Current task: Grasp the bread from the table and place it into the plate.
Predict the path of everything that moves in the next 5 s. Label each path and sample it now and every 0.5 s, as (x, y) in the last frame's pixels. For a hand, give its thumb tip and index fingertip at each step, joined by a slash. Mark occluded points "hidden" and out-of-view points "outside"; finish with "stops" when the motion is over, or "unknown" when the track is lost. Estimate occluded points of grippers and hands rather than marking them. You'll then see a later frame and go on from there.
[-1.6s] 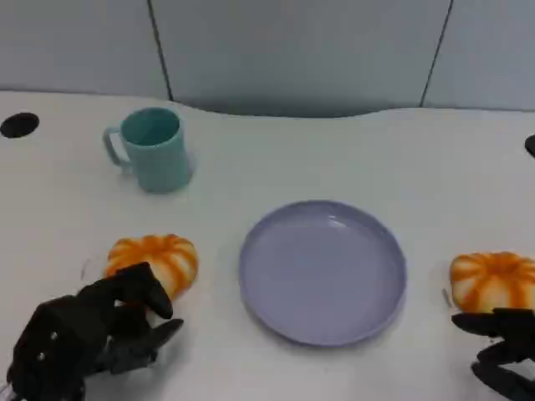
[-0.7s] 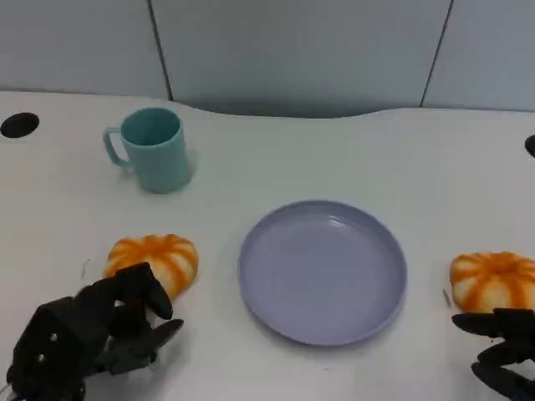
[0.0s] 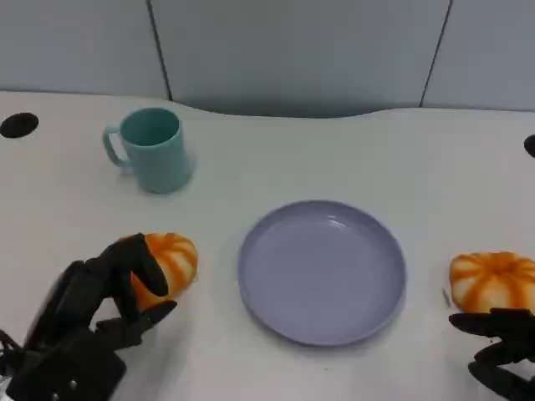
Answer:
orange striped bread roll: (150, 271) (150, 271) (150, 271) (150, 271) (150, 271) (150, 271) (153, 267) (155, 267) (157, 264) (163, 248) (181, 196)
left robot hand: (176, 303)/(164, 294) (148, 308)/(160, 251) (120, 313)/(155, 209) (130, 312)/(156, 211) (136, 308)/(166, 219) (137, 310)/(168, 226) (140, 305)/(165, 232) (146, 303)/(162, 233) (153, 301)/(160, 234) (164, 287)/(162, 224) (190, 238)/(181, 173)
right robot hand: (468, 366)/(449, 317) (459, 363)/(441, 316) (449, 361)/(432, 314) (446, 360)/(430, 313) (449, 363)/(432, 317) (450, 365)/(433, 318) (452, 365)/(434, 318) (453, 368)/(435, 320) (456, 367)/(436, 319) (455, 366)/(436, 317) (453, 363)/(435, 315)

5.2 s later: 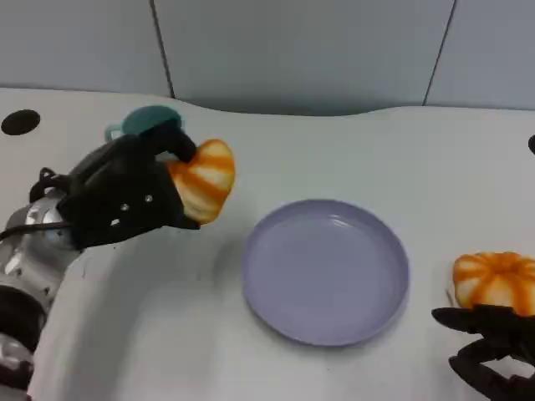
orange striped bread roll: (191, 183) (301, 195) (311, 221) (317, 253) (314, 294) stops
left robot hand: (200, 226)/(191, 159) (288, 239)/(305, 165) (289, 260)/(319, 195) (287, 278)/(333, 219) (273, 277)/(345, 216) (257, 252)/(325, 178) (208, 276)/(246, 198) (187, 320)/(199, 265) (192, 332)/(192, 305) (193, 330)/(187, 308) (194, 328)/(183, 311)
right robot hand: (449, 360)/(431, 312) (442, 361)/(425, 313) (438, 363)/(422, 315) (434, 364)/(419, 316) (435, 363)/(420, 316) (436, 363)/(420, 316) (438, 363)/(422, 315) (451, 365)/(433, 316) (466, 366)/(446, 317) (470, 365)/(449, 317) (473, 365)/(451, 316)

